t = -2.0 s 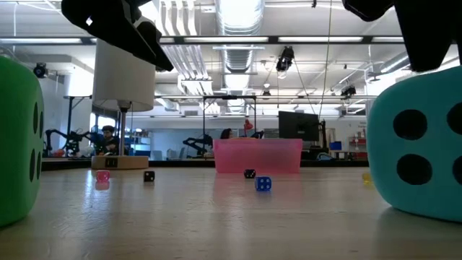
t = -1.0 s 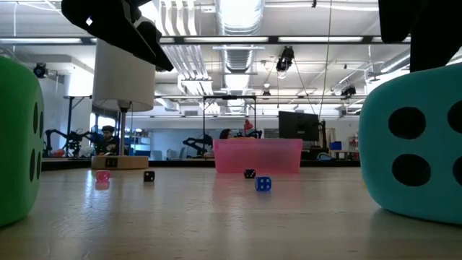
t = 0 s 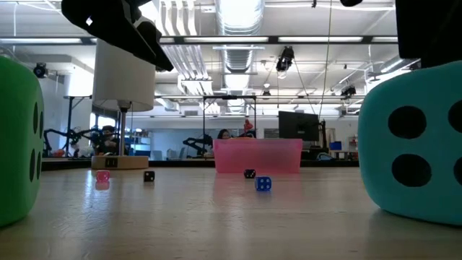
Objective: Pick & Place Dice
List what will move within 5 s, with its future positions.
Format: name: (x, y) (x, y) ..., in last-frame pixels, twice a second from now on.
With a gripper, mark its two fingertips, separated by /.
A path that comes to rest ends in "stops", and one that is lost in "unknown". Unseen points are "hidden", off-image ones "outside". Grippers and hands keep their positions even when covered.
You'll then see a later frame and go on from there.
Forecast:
large teal foam die: (419, 143) (419, 143) (420, 144) (421, 144) (424, 145) (429, 145) (429, 145) (432, 146) stops
robot's right gripper: (415, 60)/(432, 100) (426, 69)/(443, 106) (446, 90)/(461, 120) (451, 102)/(460, 129) (448, 73)/(451, 105) outside/(459, 90) outside/(461, 104) outside outside outside/(449, 124) outside/(439, 124)

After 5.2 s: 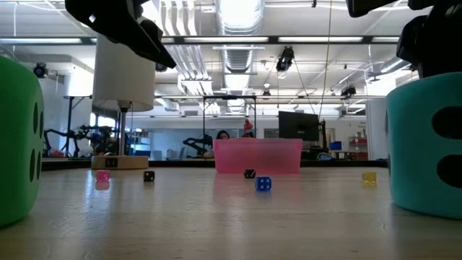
large teal foam die: (432, 145) (418, 133) (376, 98) (302, 62) (284, 81) (278, 100) (267, 112) (269, 117) (270, 122) stops
robot's left gripper: (176, 66)/(159, 55) (175, 67)/(159, 54) (175, 67)/(159, 55) (175, 67)/(159, 55) (180, 60)/(172, 50) (181, 59)/(175, 50) (183, 57)/(182, 49) (180, 61)/(180, 52) stops
robot's right gripper: outside/(433, 124) (455, 109)/(420, 122) (366, 61)/(358, 82) (298, 42)/(308, 55) (275, 68)/(288, 76) (276, 90)/(283, 96) (269, 103)/(270, 108) (271, 111)/(270, 115) stops

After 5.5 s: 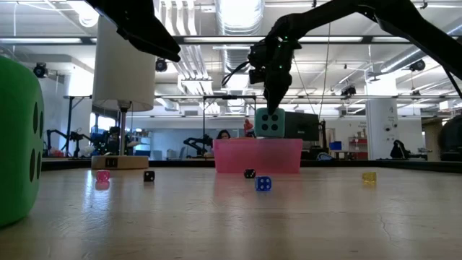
large teal foam die: (270, 123) (268, 123) (265, 122) (263, 122) (266, 118) (270, 114) (273, 111) (275, 113) (275, 131) (275, 149) (275, 152)
robot's right gripper: (271, 113)/(269, 116) (270, 113)/(268, 116) (269, 112)/(268, 116) (264, 112)/(263, 114) (268, 112)/(266, 115) (271, 104)/(269, 108) (279, 100)/(275, 109) (277, 95)/(272, 107) (275, 111)/(271, 121) (276, 121)/(271, 130) (280, 103)/(271, 116)

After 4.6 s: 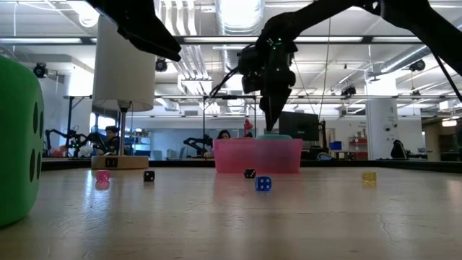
robot's right gripper: (275, 120)/(270, 128) (284, 100)/(274, 113) (285, 97)/(275, 111) (272, 99)/(263, 111) (273, 96)/(259, 115) (270, 119)/(255, 130) (272, 127)/(263, 133) (275, 120)/(265, 125) (278, 74)/(267, 82) (291, 42)/(278, 56) (313, 47)/(294, 62)

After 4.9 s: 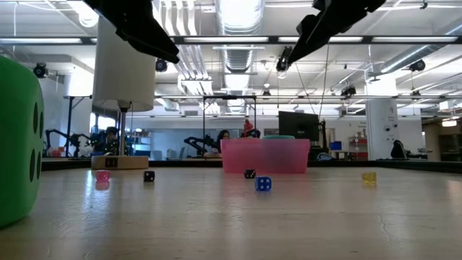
large green foam die: (16, 142) (16, 142) (16, 142) (16, 142) (16, 142) (17, 142) (23, 142) (28, 142) (48, 143) (77, 144) (77, 144)
robot's left gripper: (179, 62)/(179, 54) (180, 61)/(170, 50) (163, 55)/(128, 46) (108, 32)/outside (55, 60)/outside (24, 56)/outside (19, 61)/outside (57, 72)/outside (109, 87)/outside (125, 86)/outside (93, 19)/outside
robot's right gripper: (309, 46)/(292, 60) (318, 49)/(297, 64) (322, 50)/(300, 67) (320, 48)/(300, 67) (320, 47)/(299, 67) (317, 45)/(297, 64) stops

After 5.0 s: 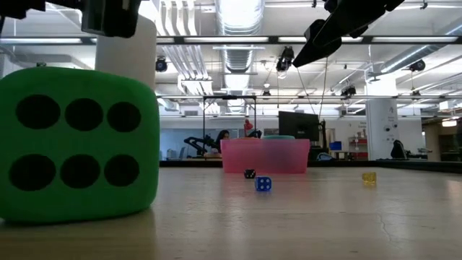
large green foam die: (77, 144) (77, 144) (114, 146) (155, 147) (167, 147) (167, 147) (167, 147) (169, 147) (173, 147) stops
robot's left gripper: (93, 19)/outside (116, 64)/outside (140, 90)/(10, 85) (184, 107)/(124, 116) (185, 72)/(127, 46) (201, 84)/(139, 56) (203, 96)/(140, 72) (202, 105)/(139, 87) (205, 107)/(148, 91) (201, 123)/(142, 113) (201, 130)/(147, 118)

